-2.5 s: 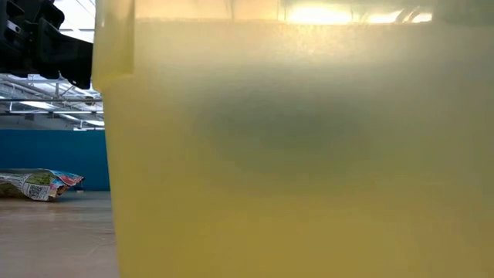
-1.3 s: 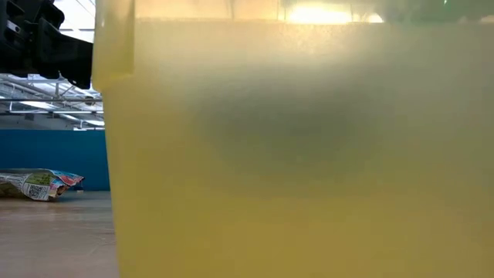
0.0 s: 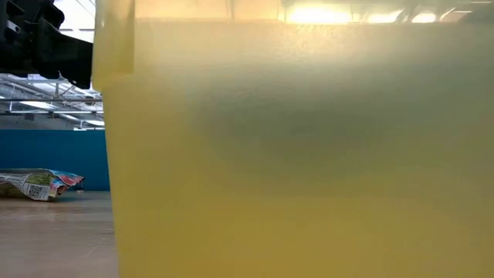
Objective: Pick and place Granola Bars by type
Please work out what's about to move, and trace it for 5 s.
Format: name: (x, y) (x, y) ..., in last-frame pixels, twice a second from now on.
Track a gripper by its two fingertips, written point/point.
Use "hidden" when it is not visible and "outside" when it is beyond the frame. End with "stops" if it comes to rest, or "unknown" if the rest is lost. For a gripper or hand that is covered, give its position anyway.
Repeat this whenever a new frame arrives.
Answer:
robot's right gripper: (376, 148)/(376, 148) (376, 153)/(376, 153) (374, 152)/(374, 152) (373, 152)/(376, 152) (351, 137)/(354, 138) (362, 34)/(356, 42) outside outside outside outside outside

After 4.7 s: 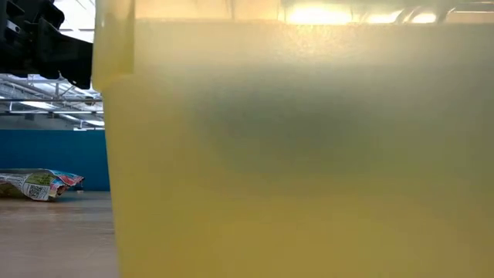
robot's right gripper: outside outside outside outside outside (447, 120)/(447, 120) (456, 132)/(456, 132) (394, 61)/(394, 61) (336, 65)/(336, 65) (344, 89)/(344, 90) (411, 137)/(411, 137)

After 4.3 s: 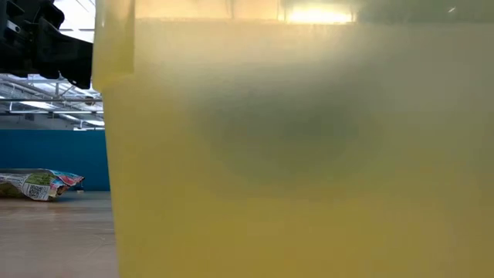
robot's right gripper: (325, 69)/(325, 69) (390, 123)/(390, 123) (417, 158)/(417, 159) (400, 171)/(401, 171) (391, 168)/(393, 170) (370, 147)/(372, 149) (360, 87)/(360, 91) (365, 81)/(365, 84) (373, 80)/(373, 83) (370, 89)/(370, 92) (373, 98)/(371, 100)

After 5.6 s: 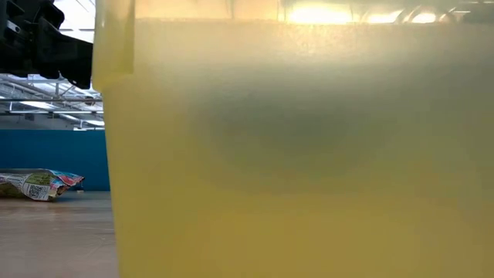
robot's left gripper: (117, 59)/(107, 50) (117, 56)/(108, 46) (132, 67)/(130, 55) (200, 99)/(206, 92) (222, 157)/(232, 152) (216, 182)/(227, 179) (227, 169)/(228, 169) (198, 76)/(198, 76) (149, 64)/(149, 64) (125, 57)/(125, 57) (105, 45)/(105, 45)

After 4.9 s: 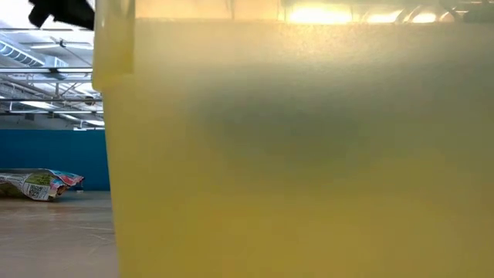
robot's left gripper: (111, 35)/(111, 35) (96, 71)/(96, 71) (102, 72)/(102, 72) (125, 36)/(125, 36) (122, 93)/(122, 93) (105, 134)/(105, 134) (96, 153)/(100, 150) (107, 144)/(114, 134) (131, 112)/(133, 95) (138, 74)/(130, 59) (131, 64)/(124, 51)
robot's right gripper: (373, 105)/(371, 106) (373, 105)/(371, 106) (373, 105)/(371, 106) (373, 105)/(371, 106) (373, 104)/(371, 106) (373, 105)/(371, 106) (373, 105)/(371, 106) (373, 105)/(371, 106) (372, 102)/(371, 103) (371, 87)/(370, 90) (366, 84)/(366, 87)

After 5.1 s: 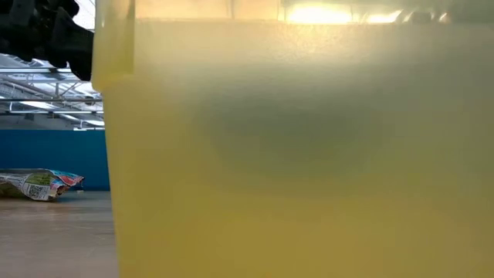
robot's left gripper: (129, 60)/(121, 48) (124, 74)/(116, 60) (123, 85)/(115, 72) (123, 86)/(115, 73) (123, 85)/(115, 72) (125, 60)/(118, 41) (135, 46)/(124, 20) (169, 50)/(162, 24) (227, 61)/(232, 44) (243, 83)/(254, 72) (241, 83)/(252, 74)
robot's right gripper: (360, 78)/(360, 81) (308, 128)/(309, 129) (289, 172)/(295, 171) (291, 179)/(296, 179) (284, 157)/(285, 156) (280, 51)/(279, 51) outside (263, 29)/(263, 29) (260, 43)/(260, 43) stops

